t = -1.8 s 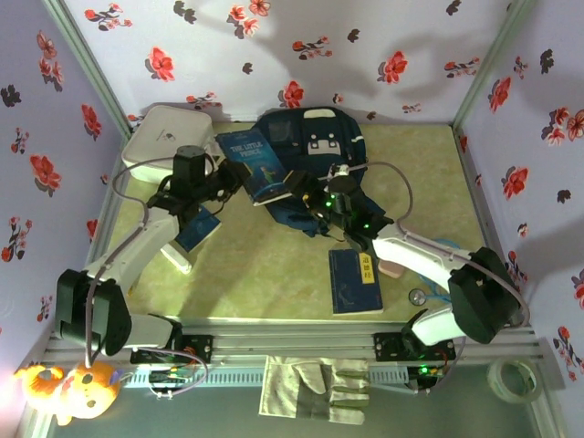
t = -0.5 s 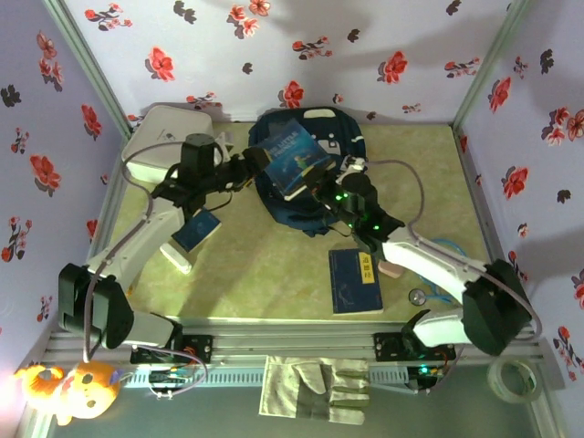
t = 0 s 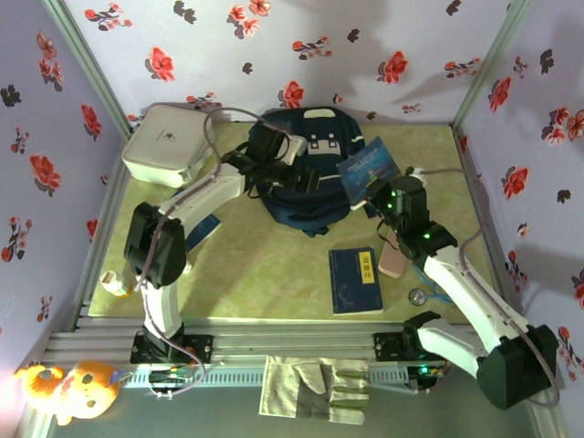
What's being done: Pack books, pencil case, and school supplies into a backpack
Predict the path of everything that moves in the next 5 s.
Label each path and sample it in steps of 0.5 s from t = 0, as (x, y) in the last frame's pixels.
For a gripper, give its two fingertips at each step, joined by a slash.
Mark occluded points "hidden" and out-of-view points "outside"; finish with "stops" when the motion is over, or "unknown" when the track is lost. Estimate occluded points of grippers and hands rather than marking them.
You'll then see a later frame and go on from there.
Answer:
The Little Prince book: (370, 172) (377, 193) (373, 195) (369, 197) (365, 199) (343, 181) (327, 167) (314, 165) (302, 165) (295, 169) hidden
navy backpack: (308, 170) (308, 170) (308, 172) (309, 174) (310, 176) (309, 177) (307, 177) (302, 177) (296, 177) (292, 178) (287, 179)
left gripper: (318, 178)/(314, 187) (318, 197)/(312, 203) (316, 188)/(310, 193) (314, 179)/(308, 184) (311, 170)/(307, 174) (309, 163)/(304, 167) (307, 158)/(302, 163) (303, 155)/(299, 160) (299, 153)/(295, 158) (293, 149)/(289, 156) (289, 158)/(286, 165)
right gripper: (369, 185)/(369, 193) (377, 203)/(376, 210) (376, 207)/(375, 214) (375, 210)/(374, 217) (374, 214)/(373, 221) (352, 188)/(352, 195) (336, 173)/(336, 179) (323, 170)/(323, 177) (311, 169)/(312, 176) (306, 172)/(312, 188) (312, 190)/(317, 205)

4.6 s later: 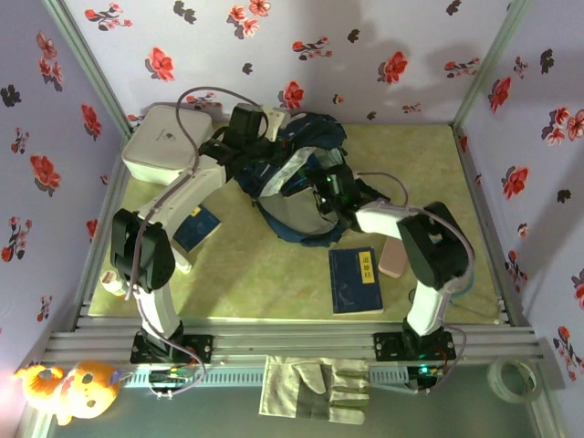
navy backpack: (291, 178) (286, 179) (281, 180) (276, 181) stops
navy book with yellow label: (355, 281) (354, 279) (353, 276) (351, 274) (354, 264) (354, 262) (354, 262) (353, 262) (353, 262) (352, 260) (352, 255)
left gripper: (291, 149)/(287, 155) (289, 160)/(286, 167) (287, 171)/(284, 179) (285, 183)/(282, 191) (319, 211)/(316, 218) (343, 224)/(340, 232) (347, 231)/(341, 238) (347, 237)/(336, 243) (347, 244)/(332, 248) (345, 243)/(330, 247) (346, 234)/(334, 241)
right gripper: (306, 173)/(312, 191) (314, 194)/(319, 208) (322, 215)/(325, 225) (329, 236)/(332, 243) (341, 229)/(343, 235) (356, 236)/(358, 242) (361, 242)/(362, 248) (362, 246)/(364, 252) stops

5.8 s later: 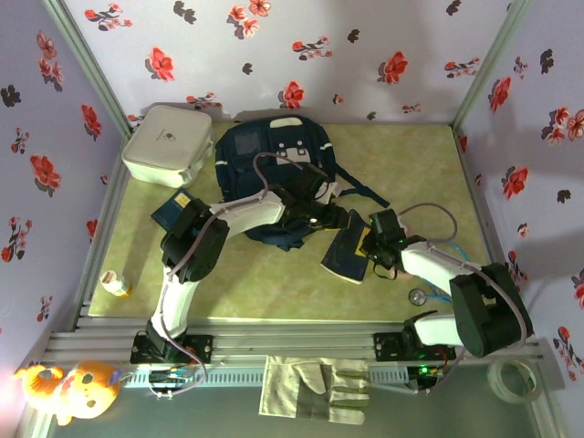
navy book with yellow label: (349, 247) (334, 235) (323, 227) (322, 226) (316, 208) (269, 167) (269, 145) (268, 141) (265, 146) (317, 163) (354, 184)
left gripper: (349, 222)/(339, 230) (330, 209)/(325, 217) (318, 211)/(314, 217) (319, 211)/(315, 217) (309, 195)/(306, 200) (255, 160)/(253, 166) (252, 143)/(248, 150) (251, 140)/(245, 152) (248, 144)/(239, 165) (274, 159)/(268, 172) (299, 198)/(291, 208)
right gripper: (360, 246)/(361, 253) (349, 233)/(351, 239) (340, 224)/(342, 230) (339, 223)/(341, 229) (336, 215)/(339, 221) (328, 195)/(340, 215) (294, 164)/(296, 188) (285, 152)/(284, 177) (286, 155)/(290, 172) (331, 171)/(333, 178) (362, 193)/(363, 201)

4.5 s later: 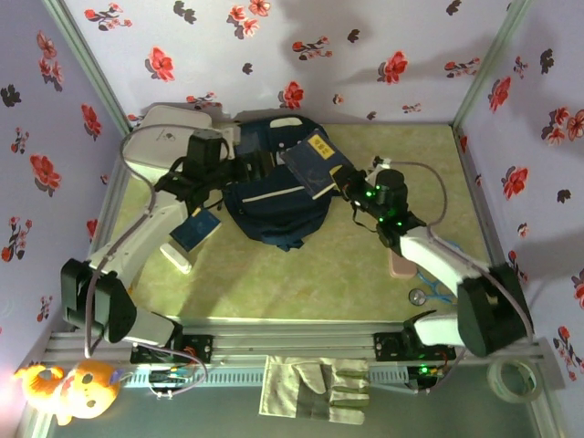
navy backpack: (276, 181) (276, 181) (276, 181) (280, 182) (283, 183) (287, 184) stops
navy book with yellow label: (317, 163) (354, 184) (365, 192) (361, 194) (356, 195) (340, 195) (313, 191) (299, 176) (294, 172) hidden hidden
left gripper: (274, 159)/(268, 172) (299, 198)/(291, 208) (301, 215)/(291, 222) (300, 203)/(290, 209) (299, 186)/(292, 191) (299, 176)/(294, 180) (300, 176)/(295, 181) (300, 176)/(295, 181) (301, 176)/(296, 182) (307, 174)/(301, 186) (268, 183)/(264, 193)
right gripper: (331, 171)/(333, 178) (362, 193)/(363, 201) (371, 202)/(372, 210) (369, 204)/(370, 212) (365, 206)/(366, 213) (352, 203)/(353, 210) (327, 195)/(327, 202) (312, 182)/(313, 189) (310, 182)/(314, 198) (334, 193)/(339, 209) (351, 207)/(356, 219)

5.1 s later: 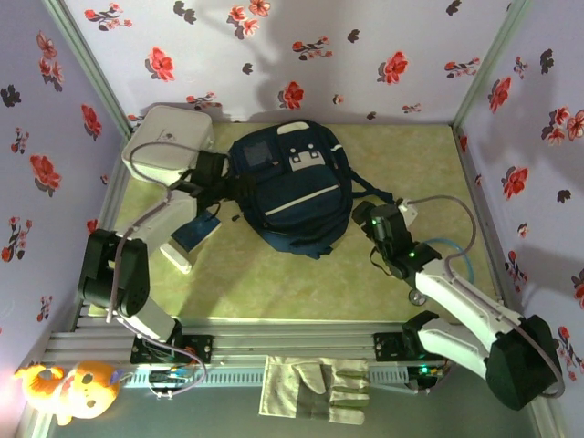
blue book with pale yellow label: (186, 220) (186, 220) (193, 222) (216, 246) (216, 245) (216, 245) (216, 245) (218, 243) (221, 239) (224, 235) (221, 232)
left gripper: (254, 186)/(251, 194) (229, 199)/(227, 205) (236, 211)/(235, 217) (251, 233)/(250, 239) (227, 218)/(226, 226) (223, 221)/(220, 230) (220, 229)/(211, 241) (218, 230)/(208, 243) (217, 226)/(208, 240) (216, 223)/(207, 236) (213, 223)/(208, 234)
right gripper: (354, 210)/(358, 221) (335, 206)/(339, 215) (328, 200)/(332, 209) (299, 199)/(301, 208) (253, 210)/(254, 219) (230, 225)/(231, 232) stops

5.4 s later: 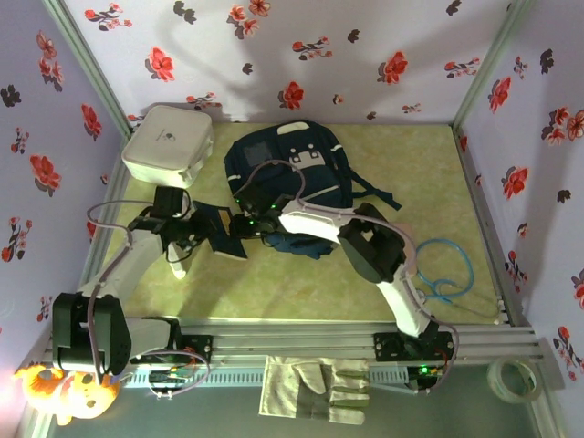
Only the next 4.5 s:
blue book with pale yellow label: (218, 230) (222, 191) (264, 144) (280, 145) (297, 145) (314, 146) (338, 164) (363, 182) (379, 187) (385, 194)
left gripper: (211, 224)/(208, 232) (215, 192)/(213, 198) (254, 149)/(250, 156) (258, 153)/(252, 164) (263, 157)/(255, 171) (267, 162)/(257, 179) (291, 190)/(279, 202) (314, 218)/(301, 226) (314, 221)/(306, 226) (304, 203)/(298, 208)
right gripper: (229, 225)/(230, 232) (267, 193)/(268, 204) (283, 174)/(300, 196) (295, 171)/(308, 188) (307, 168)/(315, 180) (318, 164)/(322, 172) (339, 183)/(342, 191) (360, 202)/(361, 209) (373, 208)/(373, 216) (379, 216)/(379, 223)

